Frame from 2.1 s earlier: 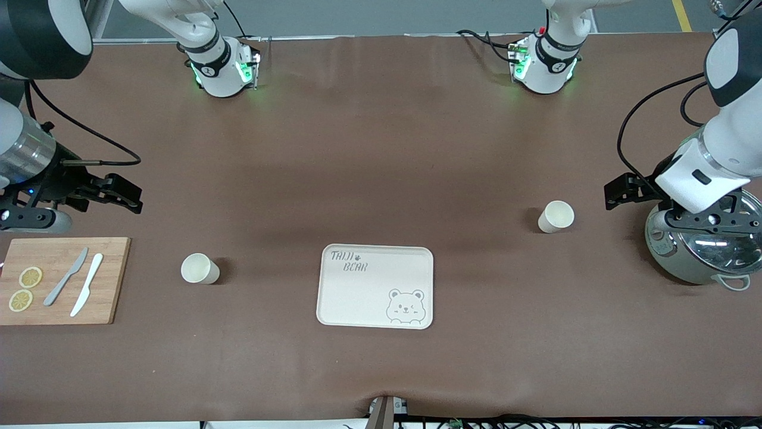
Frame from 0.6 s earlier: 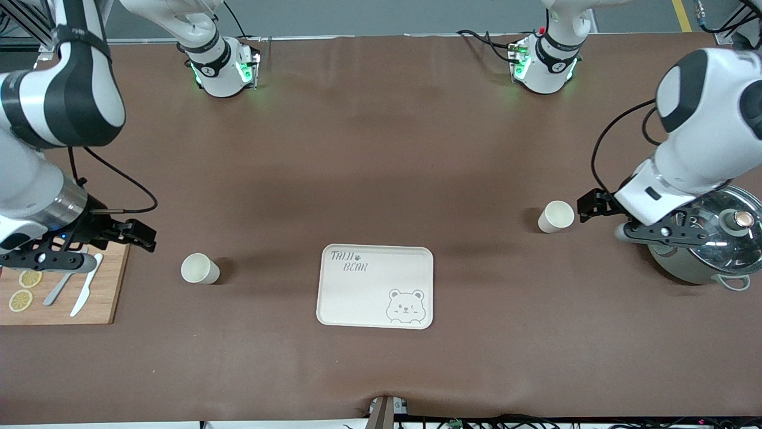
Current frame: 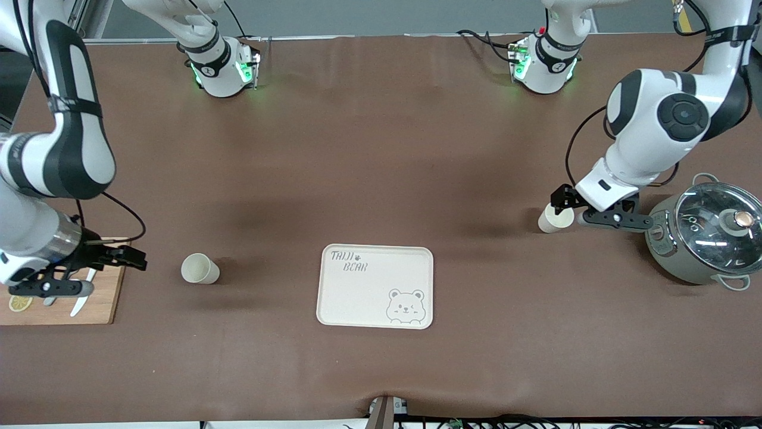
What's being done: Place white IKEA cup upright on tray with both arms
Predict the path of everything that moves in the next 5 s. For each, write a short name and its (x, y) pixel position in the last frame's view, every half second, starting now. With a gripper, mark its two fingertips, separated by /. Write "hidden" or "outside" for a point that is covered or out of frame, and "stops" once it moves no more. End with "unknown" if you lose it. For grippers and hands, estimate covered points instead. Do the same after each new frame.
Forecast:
robot's left gripper: (557, 212)/(596, 217) (544, 206)/(579, 211) (534, 209)/(567, 213) (526, 214)/(557, 219) (524, 217)/(550, 221) (535, 221)/(538, 222) (534, 223)/(536, 224) (504, 225)/(506, 225) (462, 239)/(463, 239) (430, 248)/(432, 248) (411, 256)/(412, 256)
robot's right gripper: (104, 267)/(143, 266) (130, 275)/(166, 273) (136, 279)/(171, 276) (144, 282)/(179, 277) (152, 280)/(185, 275) (156, 278)/(189, 273) (163, 278)/(195, 272) (167, 278)/(199, 272) (167, 279)/(200, 274) (172, 279)/(204, 273) (175, 279)/(202, 274)

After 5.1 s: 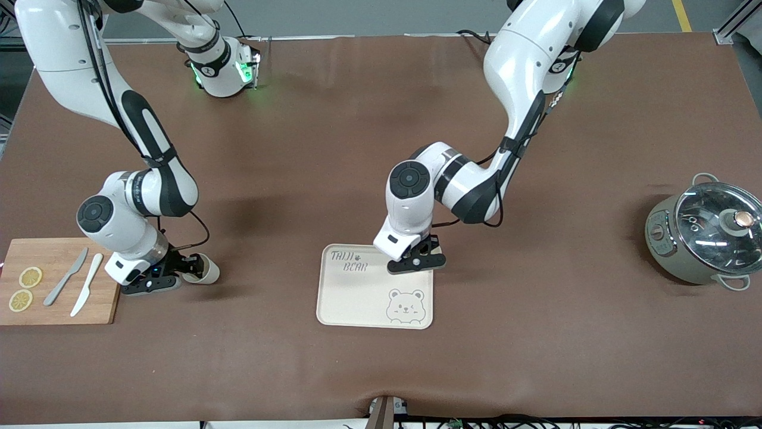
white cup: (200, 269) (199, 272) (199, 272) (218, 271) (236, 270) (255, 269) (284, 267) (312, 265) (338, 264) (346, 271) (348, 275)
robot's left gripper: (409, 257)/(411, 257) (400, 261)/(402, 261) (400, 263)/(402, 263) (396, 265)/(404, 264) (384, 266)/(415, 261) (396, 258)/(431, 251) (445, 264)/(485, 260) (528, 273)/(572, 273) (588, 277)/(633, 278) (616, 259)/(664, 259) (633, 218)/(683, 218)
robot's right gripper: (178, 279)/(200, 275) (190, 278)/(191, 278) (190, 278)/(191, 278) (195, 276)/(196, 275) (212, 275)/(214, 275) (248, 271)/(249, 271) (279, 265)/(281, 265) (312, 261)/(313, 261) (329, 264)/(331, 264) (337, 271)/(338, 272) (339, 273)/(341, 273)

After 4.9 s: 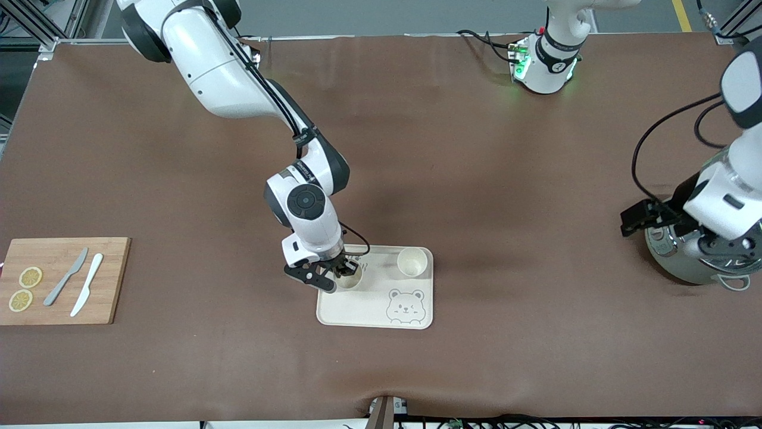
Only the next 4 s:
robot's left gripper: (626, 231)/(675, 231) (642, 191)/(693, 192) (649, 177)/(701, 179) (655, 172)/(708, 175) (644, 178)/(696, 183) (639, 183)/(689, 187) stops
robot's right gripper: (339, 273)/(340, 274) (341, 274)/(342, 274) (332, 271)/(348, 278) (321, 269)/(351, 280) (287, 247)/(323, 258) (193, 221)/(236, 230) (96, 219)/(142, 222) (75, 219)/(120, 221) (74, 219)/(119, 221)

